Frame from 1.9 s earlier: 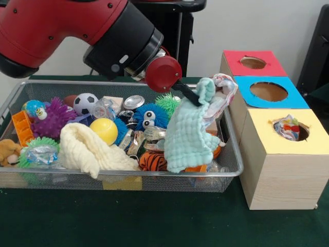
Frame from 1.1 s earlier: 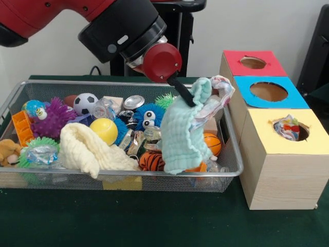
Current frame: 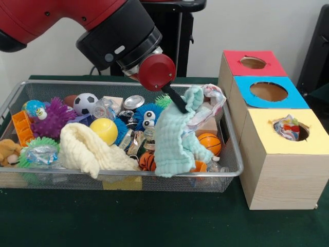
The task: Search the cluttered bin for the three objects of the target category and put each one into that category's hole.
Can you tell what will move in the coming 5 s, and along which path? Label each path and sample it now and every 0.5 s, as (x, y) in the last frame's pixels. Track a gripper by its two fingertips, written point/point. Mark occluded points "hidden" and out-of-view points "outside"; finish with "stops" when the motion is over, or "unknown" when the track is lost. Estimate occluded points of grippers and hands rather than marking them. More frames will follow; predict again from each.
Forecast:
mint green cloth: (180, 137) (183, 134) (175, 117) (172, 112) (175, 128) (176, 136) (183, 156) (184, 160) stops
crumpled polka-dot paper: (204, 110) (209, 104) (201, 83) (199, 80) (207, 104) (209, 117) (225, 150) (228, 156) stops
gripper: (189, 109)/(189, 109) (195, 103)/(195, 103) (190, 73)/(190, 73) (182, 74)/(182, 74) (194, 103)/(194, 103) (195, 108)/(195, 108) (189, 104)/(199, 112) (182, 99)/(192, 106) (181, 95)/(190, 101) (204, 105)/(215, 110) (243, 115)/(255, 122)

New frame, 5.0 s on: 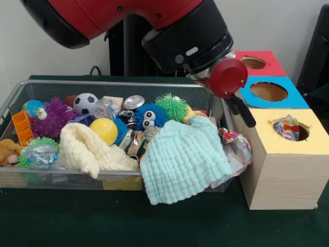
gripper: (243, 115)/(256, 123) (220, 123)/(229, 135) (191, 122)/(193, 136) (198, 122)/(194, 136) (208, 140)/(201, 153) (216, 144)/(210, 158) (219, 143)/(213, 157) (219, 140)/(214, 154) (221, 135)/(216, 149) (230, 130)/(226, 144) (238, 130)/(235, 144)

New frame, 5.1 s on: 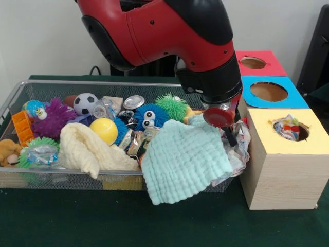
mint green cloth: (185, 160) (185, 160) (186, 159) (184, 159) (183, 160) (185, 165) (189, 174) stops
crumpled polka-dot paper: (230, 152) (231, 152) (233, 150) (238, 137) (246, 116) (265, 98) (301, 86) (314, 91) (301, 113) (278, 120) (265, 128)
gripper: (240, 130)/(237, 144) (242, 135)/(241, 140) (243, 136)/(243, 136) (251, 116)/(251, 116) (256, 91)/(256, 91) (287, 73)/(287, 73) outside outside (324, 93)/(324, 93) (292, 108)/(292, 108) (280, 122)/(280, 122)

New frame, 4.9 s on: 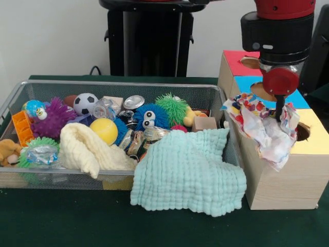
crumpled polka-dot paper: (264, 127) (268, 129) (272, 130) (287, 129) (296, 134) (296, 134) (295, 128) stops
gripper: (282, 119)/(282, 119) (283, 131)/(283, 131) (286, 137)/(286, 137) (296, 155)/(296, 155) (301, 168)/(301, 168) (300, 168)/(300, 168) (297, 160)/(297, 160) (295, 146)/(295, 146) (295, 139)/(295, 139) (297, 136)/(297, 136) (298, 130)/(298, 130)

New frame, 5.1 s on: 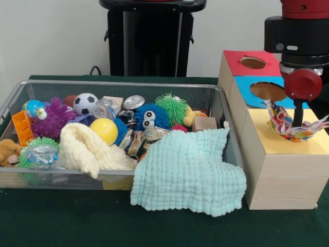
gripper: (298, 130)/(298, 130) (301, 125)/(301, 125) (304, 122)/(304, 122) (305, 118)/(306, 126) (310, 115)/(311, 119) (324, 100)/(324, 100) (317, 100)/(317, 100) (290, 117)/(290, 117) (278, 131)/(278, 131) (277, 133)/(277, 133) (285, 133)/(285, 133)

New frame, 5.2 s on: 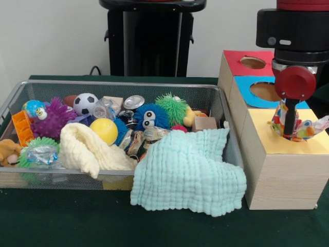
gripper: (290, 134)/(290, 134) (292, 134)/(292, 134) (295, 132)/(295, 132) (290, 129)/(290, 129) (280, 135)/(280, 135) (280, 137)/(280, 137) (280, 137)/(280, 137) (280, 137)/(280, 137) (280, 129)/(280, 129) (294, 111)/(294, 111) (306, 119)/(306, 119)

